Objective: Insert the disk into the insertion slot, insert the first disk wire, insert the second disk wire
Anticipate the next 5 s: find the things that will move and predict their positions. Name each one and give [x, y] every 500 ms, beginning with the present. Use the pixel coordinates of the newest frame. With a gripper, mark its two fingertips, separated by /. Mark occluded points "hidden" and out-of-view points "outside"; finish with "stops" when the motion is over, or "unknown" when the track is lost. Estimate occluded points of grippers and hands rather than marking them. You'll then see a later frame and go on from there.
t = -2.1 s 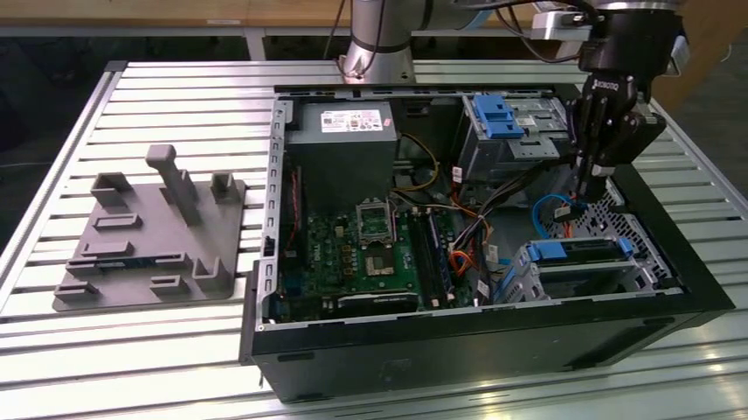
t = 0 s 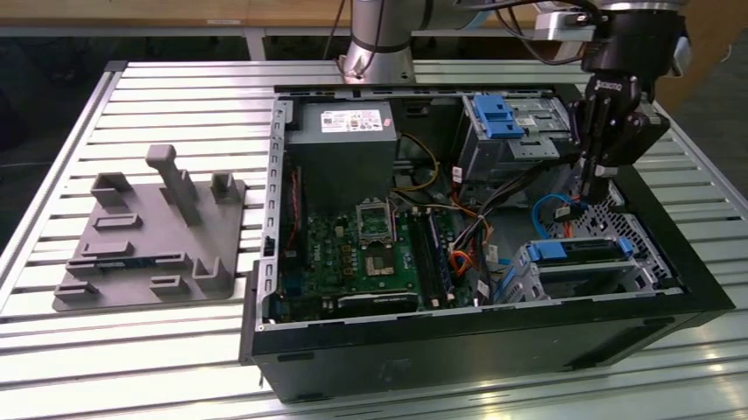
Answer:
gripper: [589, 197]/[592, 199] [590, 198]/[593, 200] [591, 201]/[594, 203] [592, 206]/[595, 209] [591, 209]/[595, 212] [585, 205]/[588, 208] [586, 204]/[589, 207] [588, 205]/[591, 208] [592, 207]/[594, 210] [594, 213]/[597, 216] [594, 215]/[597, 219]

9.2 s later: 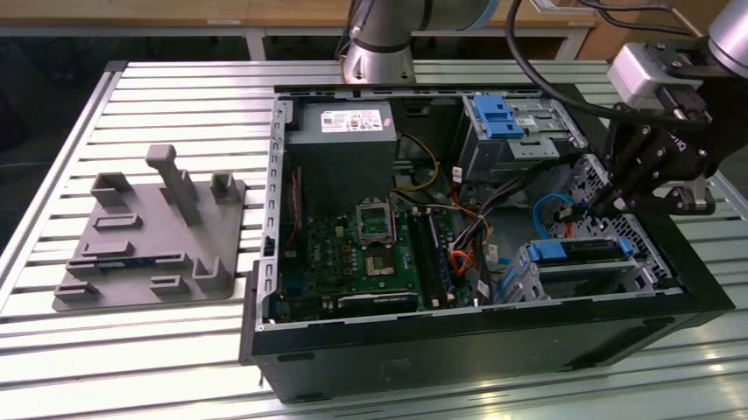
gripper: [599, 211]/[601, 216] [599, 211]/[601, 216] [599, 211]/[601, 216] [600, 213]/[602, 218] [601, 216]/[604, 221] [603, 219]/[606, 225] [604, 222]/[607, 228] [606, 225]/[608, 230] stops

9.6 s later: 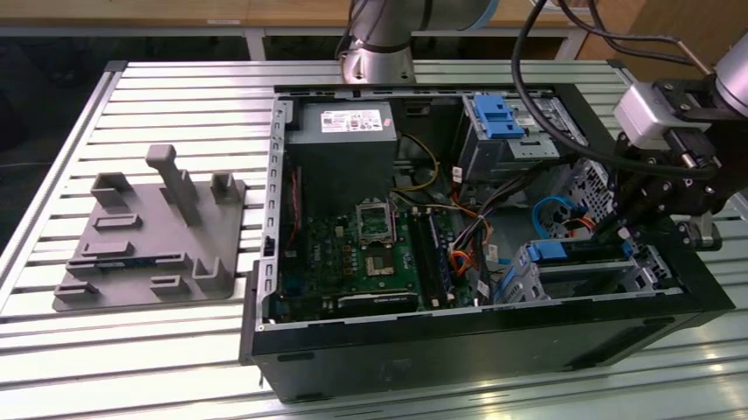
gripper: [603, 239]/[606, 244] [602, 240]/[605, 245] [602, 240]/[604, 246] [601, 241]/[604, 246] [600, 242]/[603, 247] [599, 243]/[602, 248] [599, 244]/[602, 249] [599, 236]/[607, 252] [605, 220]/[619, 247] [611, 212]/[626, 240] [613, 210]/[628, 238]

